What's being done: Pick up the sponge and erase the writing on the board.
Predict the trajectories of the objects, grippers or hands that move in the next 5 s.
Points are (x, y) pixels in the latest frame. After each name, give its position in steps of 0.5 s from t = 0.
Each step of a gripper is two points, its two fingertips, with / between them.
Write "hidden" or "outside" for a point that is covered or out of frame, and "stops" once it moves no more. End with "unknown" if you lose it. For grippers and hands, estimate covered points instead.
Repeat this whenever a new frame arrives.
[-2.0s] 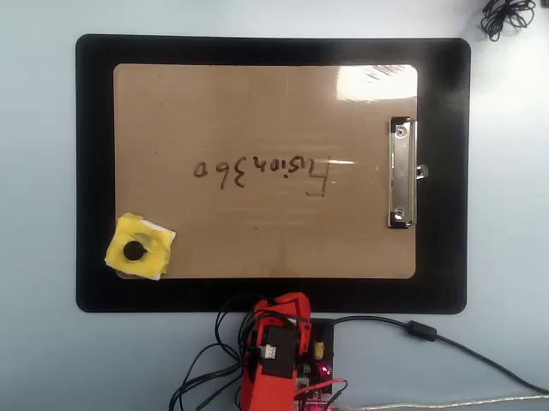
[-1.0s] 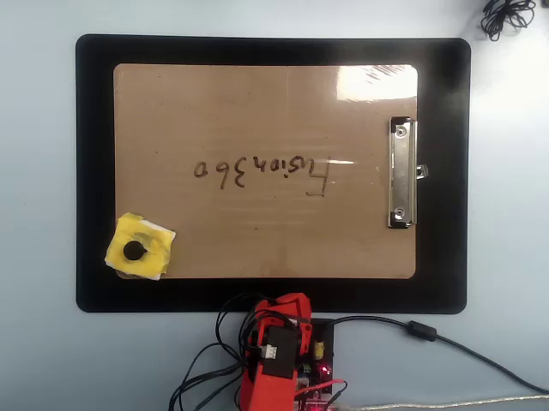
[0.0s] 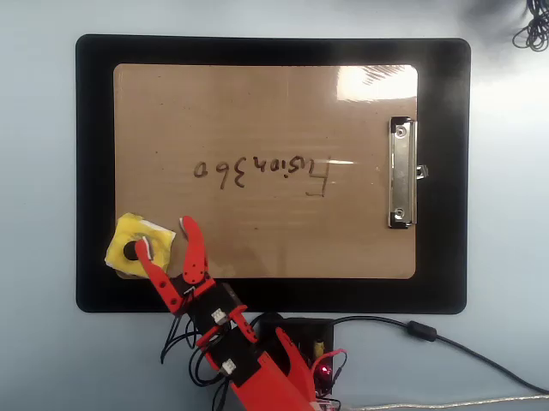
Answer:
yellow sponge with black knob: (140, 247) (140, 247) (140, 247) (140, 247) (143, 246) (147, 245) (222, 212) (297, 179) (304, 230) (314, 190) (322, 162)
red robot gripper: (142, 239)/(183, 218) (112, 238)/(147, 214) (111, 258)/(137, 229) (118, 259)/(140, 229) (122, 251)/(138, 229) (126, 243)/(136, 229) (207, 205)/(219, 196) (288, 166)/(302, 164) (303, 208)/(315, 210) (314, 166)/(327, 168) (323, 140)/(336, 143)

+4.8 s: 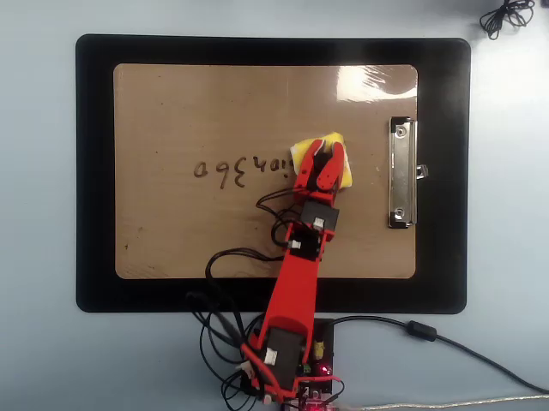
yellow sponge with black knob: (322, 163) (322, 160) (320, 182) (331, 152) (315, 179) (296, 172) (292, 186) (285, 188) (275, 185) (269, 136) (263, 136)
red robot gripper: (323, 140)/(335, 143) (323, 140)/(336, 143) (317, 159)/(330, 162) (331, 128)/(345, 132) (315, 158)/(329, 162) (294, 153)/(307, 155) (289, 166)/(303, 168) (280, 168)/(294, 169) (269, 166)/(283, 165) (264, 116)/(278, 116) (257, 118)/(271, 117)

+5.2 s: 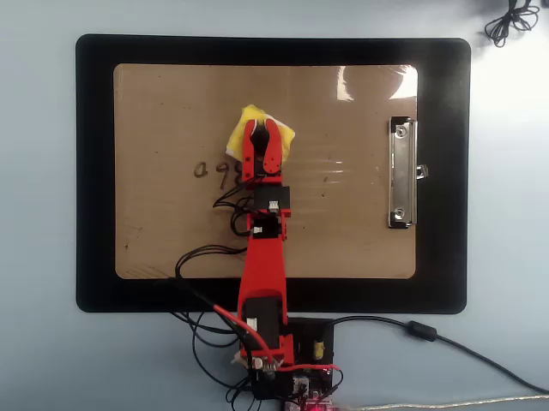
yellow sponge with black knob: (260, 139) (249, 153) (241, 171) (243, 205) (242, 217) (238, 218) (229, 216) (212, 186) (208, 203) (166, 183) (158, 248)
red robot gripper: (254, 121)/(268, 120) (241, 135)/(254, 133) (230, 153)/(243, 150) (232, 188)/(245, 185) (231, 200)/(245, 197) (226, 201)/(240, 197) (216, 200)/(230, 195) (199, 170)/(213, 164) (193, 187)/(207, 181) (148, 167)/(162, 160) (137, 235)/(150, 226)

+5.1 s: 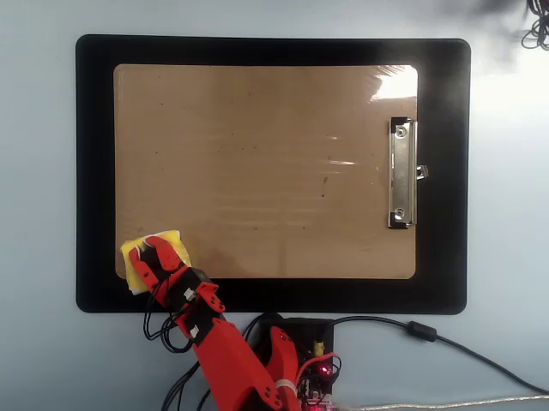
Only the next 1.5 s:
red robot gripper: (135, 248)/(148, 239) (136, 240)/(165, 223) (216, 229)/(245, 219) (262, 304)/(269, 301)

